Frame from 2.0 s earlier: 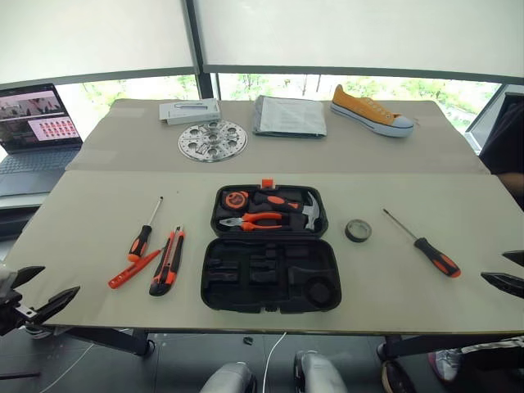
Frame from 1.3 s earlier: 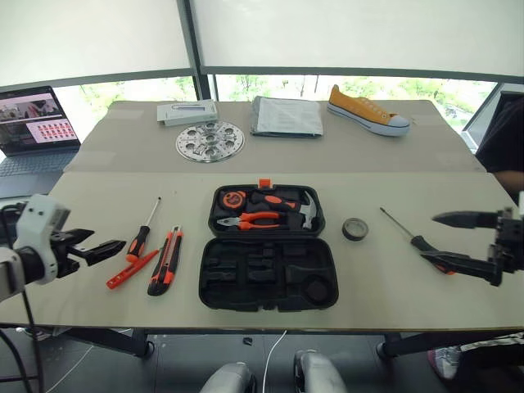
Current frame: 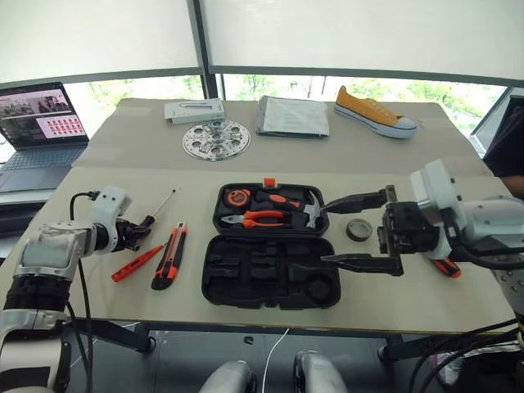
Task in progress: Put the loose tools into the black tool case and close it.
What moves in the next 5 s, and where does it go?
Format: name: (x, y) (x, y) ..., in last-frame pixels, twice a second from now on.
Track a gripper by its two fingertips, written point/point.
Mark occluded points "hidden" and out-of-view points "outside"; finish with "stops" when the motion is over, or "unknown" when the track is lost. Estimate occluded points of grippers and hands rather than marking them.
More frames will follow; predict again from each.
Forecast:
short black and orange screwdriver: (147, 223) (235, 218) (247, 245) (251, 244) (254, 244) (257, 243) (254, 244) (249, 244) (242, 246) stops
long black and orange screwdriver: (431, 251) (432, 250) (429, 249) (431, 250) (433, 251) (434, 253) (432, 248) (429, 241) (424, 218) (301, 240) (284, 254)
orange voltage tester pen: (137, 264) (133, 265) (131, 265) (136, 264) hidden hidden hidden hidden (122, 273) stops
orange and black utility knife: (170, 258) (167, 260) (165, 260) (169, 257) (171, 256) (173, 255) (168, 258) (164, 261) (157, 266) stops
roll of black tape: (359, 230) (359, 230) (359, 228) (360, 228) (361, 229) (362, 230) (359, 228) (354, 226) (346, 223) stops
left gripper: (139, 228)/(150, 232) (223, 214)/(221, 228) (233, 241)/(232, 251) (242, 241)/(240, 250) (248, 240)/(245, 248) (253, 240)/(250, 247) (258, 234)/(255, 250) (252, 226)/(248, 256) (234, 230)/(228, 272) (213, 244)/(206, 287) (217, 235)/(219, 277)
right gripper: (321, 209)/(320, 259) (341, 237)/(335, 280) (345, 237)/(334, 279) (345, 236)/(332, 277) (346, 236)/(332, 276) (347, 236)/(332, 275) (380, 237)/(364, 266) (418, 243)/(403, 258) (442, 230)/(427, 236) (321, 237)/(319, 251) (297, 240)/(296, 263)

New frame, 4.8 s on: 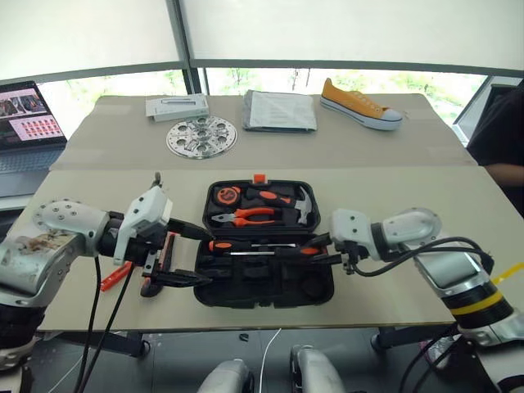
orange voltage tester pen: (124, 271) (122, 271) (121, 272) (119, 274) (118, 275) (129, 268) (139, 246) (149, 225) (218, 247) (239, 265) (242, 266)
left gripper: (215, 237)/(213, 280) (220, 232)/(228, 273) (220, 232)/(226, 274) (212, 235)/(223, 275) (130, 260)/(150, 290) (84, 262)/(106, 289) (114, 241)/(128, 260) (145, 220)/(151, 232) (211, 242)/(210, 253) (233, 260)/(231, 270) (237, 257)/(234, 269)
right gripper: (301, 246)/(301, 261) (291, 230)/(288, 265) (278, 246)/(278, 261) (268, 237)/(268, 245) (292, 207)/(290, 246) (296, 218)/(296, 263) (304, 227)/(303, 272) (313, 236)/(310, 281) (315, 241)/(310, 286) (317, 240)/(308, 284) (316, 236)/(307, 279)

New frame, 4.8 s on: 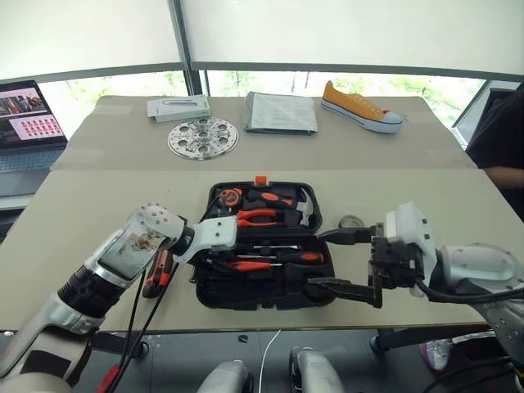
left gripper: (235, 259)/(232, 273) (240, 254)/(236, 263) (241, 252)/(238, 258) (232, 263)/(229, 269) (248, 257)/(246, 263) (253, 262)/(250, 268) (253, 256)/(250, 263) (243, 260)/(240, 266) (236, 261)/(235, 267) (245, 255)/(243, 261) (239, 255)/(238, 264)

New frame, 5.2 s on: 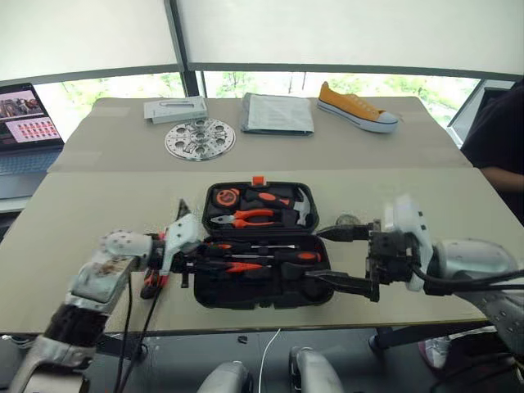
orange and black utility knife: (158, 265) (163, 263) (160, 264) (156, 255) (201, 272) (241, 285) (248, 288) stops
left gripper: (229, 251)/(231, 266) (106, 269)/(138, 284) (139, 263)/(169, 268) (149, 251)/(172, 256) (196, 263)/(197, 282) (237, 274)/(228, 299) (246, 274)/(240, 307) (244, 274)/(240, 296) (243, 281)/(239, 289) (237, 261)/(234, 276) (230, 221)/(229, 255)
right gripper: (314, 233)/(305, 273) (295, 225)/(295, 269) (291, 234)/(291, 280) (297, 239)/(296, 286) (305, 247)/(302, 294) (309, 252)/(303, 300) (311, 250)/(304, 297) (311, 249)/(304, 295) (313, 251)/(305, 297) (342, 250)/(330, 289) (364, 230)/(349, 260)

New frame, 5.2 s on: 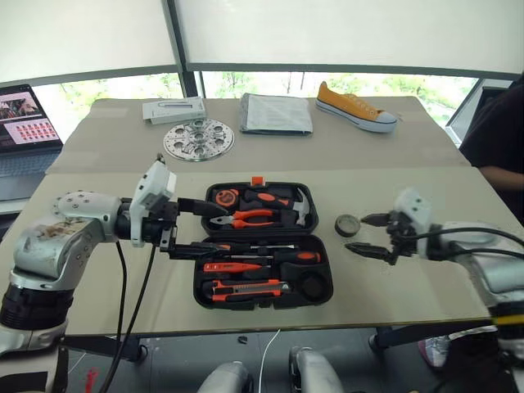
short black and orange screwdriver: (244, 246) (244, 246) (244, 246) (244, 246) (244, 246) (244, 246) (243, 251) (242, 251) (244, 254) (247, 260) (246, 260)
long black and orange screwdriver: (285, 258) (285, 258) (285, 258) (285, 258) (285, 258) (285, 258) (287, 262) (284, 266) (286, 268) (290, 273) (289, 273)
orange voltage tester pen: (233, 267) (233, 267) (233, 267) (233, 267) (233, 267) (233, 267) (231, 267) (230, 270) (232, 274) (236, 282) (236, 282)
orange and black utility knife: (246, 290) (246, 290) (246, 290) (247, 290) (247, 290) (247, 290) (244, 289) (240, 295) (244, 299) (250, 306) (250, 306)
roll of black tape: (347, 225) (349, 228) (323, 260) (315, 284) (314, 287) (314, 287) (316, 289) (309, 298) (313, 300) (319, 305) (319, 305)
black tool case: (263, 246) (263, 246) (263, 246) (264, 246) (264, 246) (264, 246) (264, 251) (261, 253) (263, 256) (267, 261) (267, 261)
left gripper: (229, 212)/(230, 253) (232, 213)/(233, 255) (239, 238)/(232, 282) (238, 243)/(231, 290) (218, 230)/(221, 260) (199, 251)/(198, 256) (195, 263)/(194, 271) (189, 271)/(188, 276) (196, 257)/(195, 262) (197, 273)/(196, 279) (201, 211)/(200, 215)
right gripper: (360, 219)/(345, 246) (344, 224)/(336, 237) (318, 263)/(316, 276) (311, 281)/(312, 298) (333, 236)/(330, 264) (337, 254)/(337, 258) (333, 262)/(334, 268) (339, 274)/(339, 278) (332, 264)/(332, 269) (341, 276)/(340, 281) (342, 210)/(325, 230)

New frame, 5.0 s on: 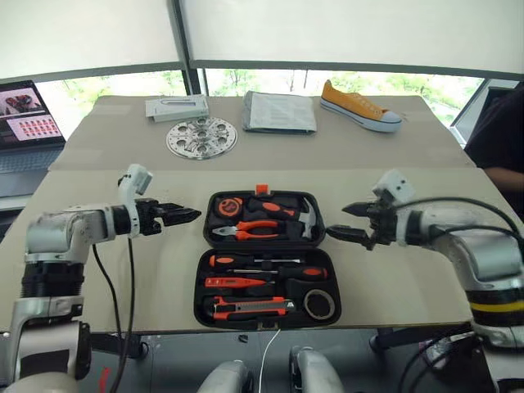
short black and orange screwdriver: (246, 260) (244, 260) (246, 257) (249, 223) hidden hidden hidden hidden hidden hidden hidden
long black and orange screwdriver: (289, 273) (287, 270) (290, 266) (288, 229) hidden hidden hidden hidden hidden hidden hidden
orange voltage tester pen: (236, 282) (233, 281) (235, 278) (242, 242) hidden hidden hidden hidden hidden hidden hidden
orange and black utility knife: (250, 306) (247, 305) (251, 300) (255, 260) hidden hidden hidden hidden hidden hidden hidden
roll of black tape: (319, 305) (317, 301) (320, 296) (317, 251) hidden hidden hidden hidden hidden hidden hidden
black tool case: (267, 261) (264, 260) (266, 253) (268, 209) (271, 226) (273, 245) (274, 248) (275, 247) (277, 246) (273, 246) (270, 245)
left gripper: (201, 211)/(200, 215) (210, 214)/(210, 220) (207, 212)/(206, 218) (202, 183)/(203, 190) (182, 198)/(191, 211) (154, 211)/(173, 232) (186, 212)/(197, 227) (228, 234)/(231, 243) (268, 251)/(264, 256) (268, 248)/(265, 254) (269, 245)/(265, 252)
right gripper: (342, 210)/(325, 230) (314, 215)/(314, 221) (318, 207)/(318, 213) (326, 174)/(325, 181) (339, 219)/(336, 234) (354, 268)/(348, 295) (344, 284)/(341, 301) (335, 282)/(334, 292) (318, 282)/(319, 287) (308, 276)/(309, 280) (298, 269)/(299, 273)

